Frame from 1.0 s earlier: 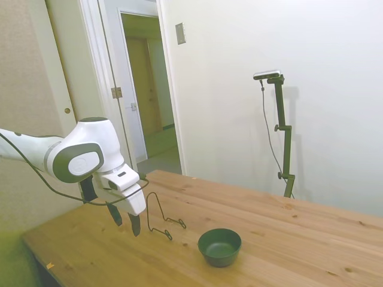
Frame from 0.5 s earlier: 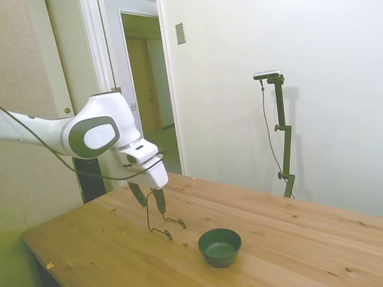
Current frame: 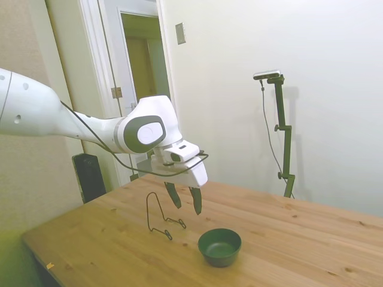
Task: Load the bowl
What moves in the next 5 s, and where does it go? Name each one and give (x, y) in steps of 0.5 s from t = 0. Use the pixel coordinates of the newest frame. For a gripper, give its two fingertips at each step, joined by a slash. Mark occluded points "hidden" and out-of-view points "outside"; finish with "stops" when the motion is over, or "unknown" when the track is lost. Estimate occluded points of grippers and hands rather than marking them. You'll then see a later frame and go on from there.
dark green bowl: (220, 248) (220, 248) (220, 248) (220, 248) (220, 248) (220, 248) (219, 247) (214, 242) (175, 206) (158, 188) (163, 189)
gripper: (198, 210)/(180, 205) (215, 215)/(198, 211) (219, 234)/(202, 228) (217, 239)/(201, 232) (216, 241)/(200, 233) (213, 239)/(200, 232) (209, 237)/(203, 234) (202, 231)/(202, 231) (167, 193)/(167, 193) (150, 174)/(150, 174) (156, 174)/(156, 174)

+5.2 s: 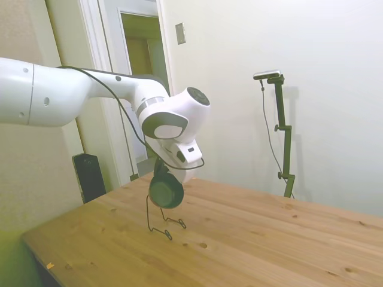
dark green bowl: (166, 191) (164, 201) (163, 204) (163, 207) (163, 210) (163, 214) stops
gripper: (158, 177)/(158, 177) (157, 188)/(157, 188) (156, 190)/(156, 190) (155, 195)/(155, 195) (156, 196)/(156, 196) (157, 200)/(157, 200) (158, 199)/(158, 199) (158, 199)/(158, 199) (161, 195)/(157, 190) (165, 191)/(157, 183) (150, 191)/(137, 183)

